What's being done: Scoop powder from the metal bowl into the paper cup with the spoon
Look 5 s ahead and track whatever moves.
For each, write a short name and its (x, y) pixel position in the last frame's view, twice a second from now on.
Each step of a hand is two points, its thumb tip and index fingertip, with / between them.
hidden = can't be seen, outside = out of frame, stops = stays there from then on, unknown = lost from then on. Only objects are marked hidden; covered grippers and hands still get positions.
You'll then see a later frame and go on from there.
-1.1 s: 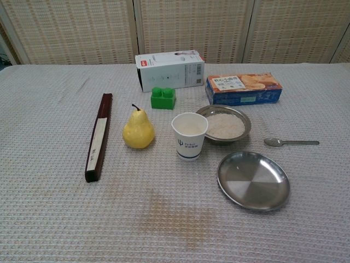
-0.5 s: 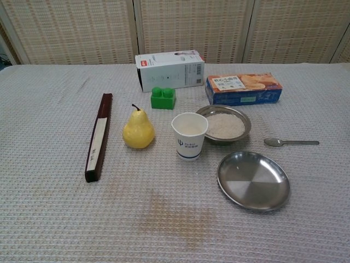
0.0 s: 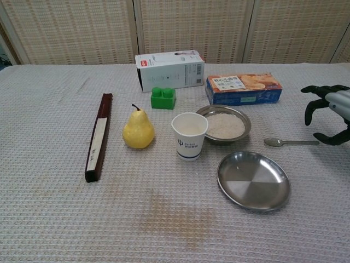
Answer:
small metal spoon: (289, 142) (289, 142) (289, 142) (289, 144) (289, 144) (289, 138) (284, 118) (255, 105) (243, 113) (233, 121) (224, 126)
five-fingered robot hand: (315, 135)/(307, 124) (300, 142)/(295, 134) (296, 146)/(293, 140) (295, 146)/(293, 141) (295, 147)/(293, 141) (296, 140)/(293, 135) (291, 119)/(288, 114) (265, 103)/(261, 98) (253, 109)/(249, 104) (243, 117)/(239, 113) (235, 122)/(230, 118)

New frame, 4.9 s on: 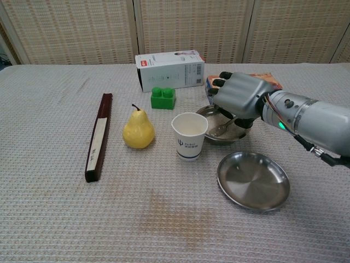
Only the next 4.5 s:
small metal spoon: (225, 125) (220, 126) (227, 118) (218, 102) (194, 110) (192, 118) (190, 114) (203, 106) (240, 130) (254, 164)
five-fingered robot hand: (236, 122)/(231, 117) (230, 124)/(226, 119) (238, 118)/(234, 112) (227, 103)/(223, 98) (208, 105)/(203, 100) (199, 113)/(194, 109) (195, 109)/(190, 105) (214, 99)/(209, 94) (251, 126)/(246, 120) (266, 161)/(257, 152)

